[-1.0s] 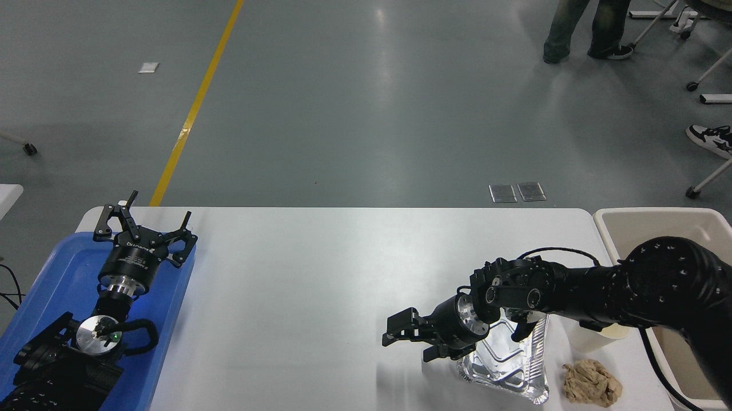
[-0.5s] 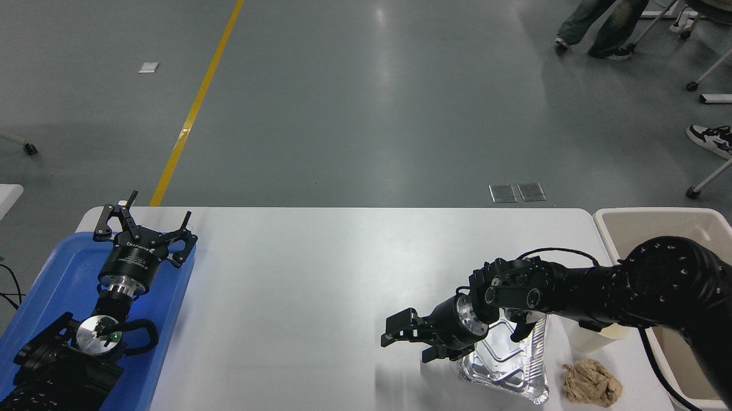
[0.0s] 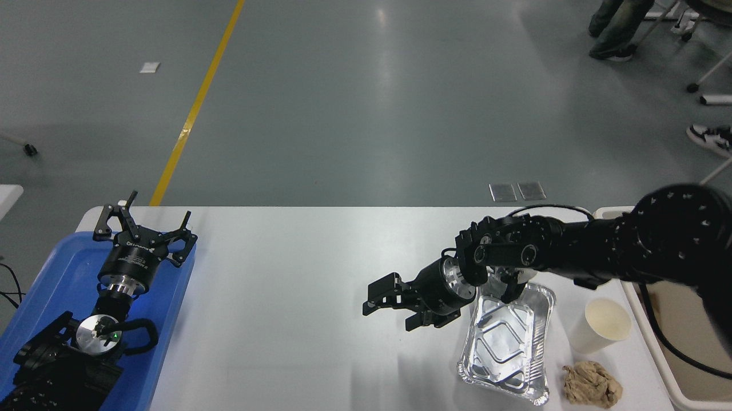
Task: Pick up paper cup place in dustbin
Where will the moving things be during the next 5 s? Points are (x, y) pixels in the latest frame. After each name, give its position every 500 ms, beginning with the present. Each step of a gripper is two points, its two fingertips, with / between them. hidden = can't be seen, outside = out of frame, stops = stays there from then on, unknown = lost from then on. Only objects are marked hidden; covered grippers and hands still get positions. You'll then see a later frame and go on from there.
paper cup: (600, 323) (600, 323) (600, 323) (600, 323) (600, 323) (600, 323) (600, 323) (602, 322) (618, 310) (680, 257) (717, 225)
robot's right gripper: (372, 320)/(412, 334) (380, 237)/(431, 246) (538, 161)/(599, 160) (628, 214)/(696, 210) (629, 273)/(688, 266) (608, 311)/(659, 306) (607, 321)/(650, 318) (623, 320)/(624, 320) (638, 316)/(638, 316) (721, 258)/(721, 258) outside

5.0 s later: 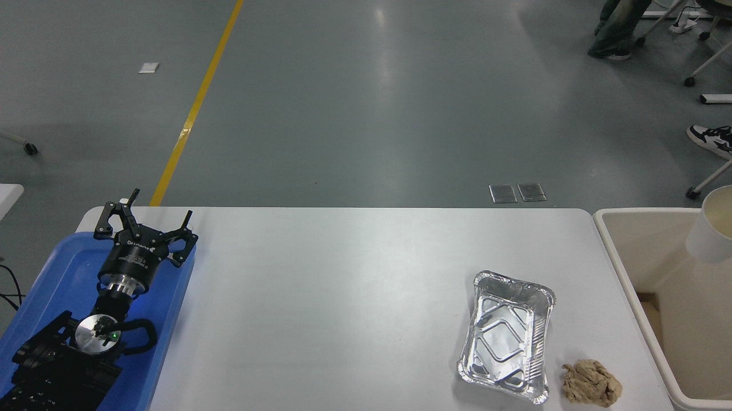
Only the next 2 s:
paper cup: (717, 225) hidden hidden (701, 280) hidden
robot's right gripper: outside outside outside outside (682, 297)/outside

